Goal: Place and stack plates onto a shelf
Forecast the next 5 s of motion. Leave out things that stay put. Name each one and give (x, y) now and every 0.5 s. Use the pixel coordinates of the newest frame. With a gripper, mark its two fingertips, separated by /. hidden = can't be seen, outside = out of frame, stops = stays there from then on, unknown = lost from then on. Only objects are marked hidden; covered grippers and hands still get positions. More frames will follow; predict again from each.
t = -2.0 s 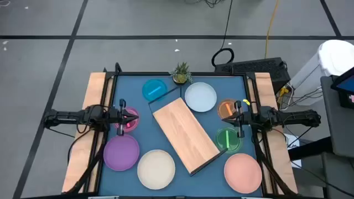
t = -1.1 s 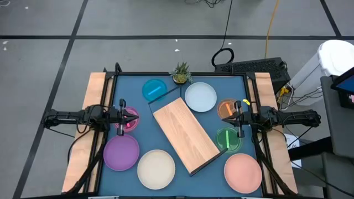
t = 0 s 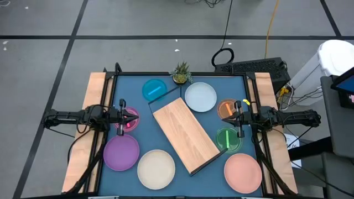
robot's left gripper: (139, 118)/(139, 118) (139, 118)/(139, 118) (139, 118)/(139, 118) (139, 118)/(139, 118) (139, 118)/(139, 118) (139, 118)/(139, 118) (139, 118)/(139, 118) (139, 118)/(139, 118) (137, 112)/(137, 113) (136, 106)/(136, 106) (142, 95)/(142, 96)
robot's right gripper: (221, 121)/(221, 121) (222, 121)/(222, 121) (222, 121)/(222, 121) (223, 118)/(223, 118) (222, 111)/(222, 111) (221, 101)/(221, 101) (216, 95)/(216, 95) (209, 103)/(209, 103) stops

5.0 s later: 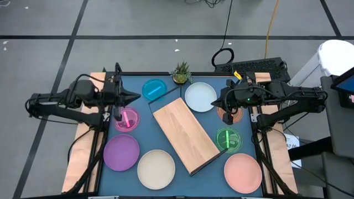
robot's left gripper: (142, 95)/(142, 96) (154, 100)/(154, 101) (160, 104)/(160, 104) (159, 101)/(160, 101) (160, 102)/(160, 102) (163, 103)/(163, 104) stops
robot's right gripper: (211, 104)/(211, 104) (211, 104)/(211, 104) (209, 108)/(209, 108) (209, 104)/(209, 104) (208, 107)/(208, 106) (206, 112)/(206, 109) (209, 114)/(209, 111) (216, 116)/(217, 113) (219, 116)/(220, 114) (220, 116)/(220, 115) (221, 115)/(221, 115)

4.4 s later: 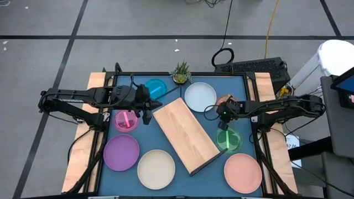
translucent orange plate: (228, 107) (229, 106) (229, 105) (227, 100) (223, 92) (217, 89) (206, 94) (197, 100) (185, 111) (177, 115) (176, 115)
robot's left gripper: (162, 104)/(163, 104) (162, 104)/(163, 104) (162, 104)/(162, 104) (162, 104)/(162, 104) (162, 106)/(162, 106) (162, 111)/(162, 111) stops
robot's right gripper: (220, 116)/(220, 115) (220, 115)/(220, 115) (224, 113)/(224, 113) (225, 103)/(225, 103) (221, 98)/(221, 98) (215, 98)/(215, 98) (206, 105)/(206, 105) (200, 110)/(200, 110) (191, 123)/(191, 123) (182, 125)/(182, 125) (180, 126)/(180, 126)

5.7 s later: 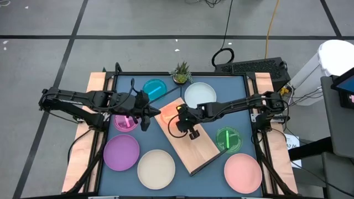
robot's left gripper: (161, 112)/(161, 112) (161, 111)/(161, 112) (161, 111)/(161, 112) (161, 111)/(161, 112) (161, 111)/(161, 111) (161, 111)/(161, 112) (157, 124)/(157, 125) (151, 149)/(151, 153) (151, 151)/(152, 155) (147, 151)/(148, 155) (147, 150)/(148, 154)
robot's right gripper: (179, 125)/(179, 125) (178, 126)/(178, 126) (178, 126)/(178, 126) (176, 126)/(176, 126) (176, 126)/(176, 124) (177, 126)/(176, 124) (189, 121)/(189, 119) (197, 122)/(197, 120) (206, 128)/(207, 126) (210, 126)/(210, 125) (211, 126)/(211, 124)

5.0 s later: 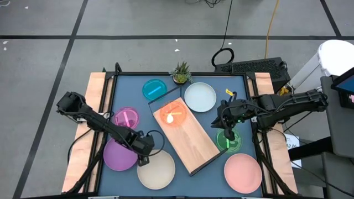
beige plate: (156, 169) (154, 170) (154, 172) (157, 175) (160, 170) (169, 157) (180, 142) (187, 134) (192, 138) (195, 145) (193, 143)
robot's left gripper: (147, 150)/(148, 154) (150, 152)/(150, 154) (150, 153)/(150, 153) (152, 157)/(152, 158) (153, 152)/(153, 152) (157, 141)/(158, 141) (165, 131)/(165, 131) (171, 129)/(171, 129) (177, 137)/(177, 137) (178, 143)/(178, 143) (176, 141)/(176, 141)
robot's right gripper: (211, 126)/(211, 124) (211, 126)/(211, 124) (211, 126)/(211, 124) (211, 126)/(211, 124) (211, 126)/(211, 124) (211, 125)/(211, 125) (211, 125)/(211, 125) (211, 125)/(211, 125) (216, 114)/(216, 114) stops

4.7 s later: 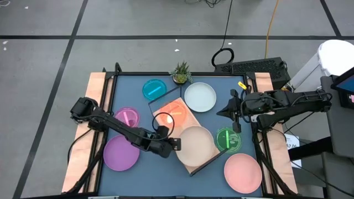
robot's left gripper: (177, 143)/(177, 143) (174, 140)/(175, 140) (173, 139)/(173, 139) (175, 140)/(176, 141) (179, 142)/(179, 142) (178, 142)/(178, 142) (178, 142)/(180, 142) (177, 142)/(181, 142) (171, 139)/(176, 140) (163, 146)/(167, 148) (143, 145)/(146, 149)

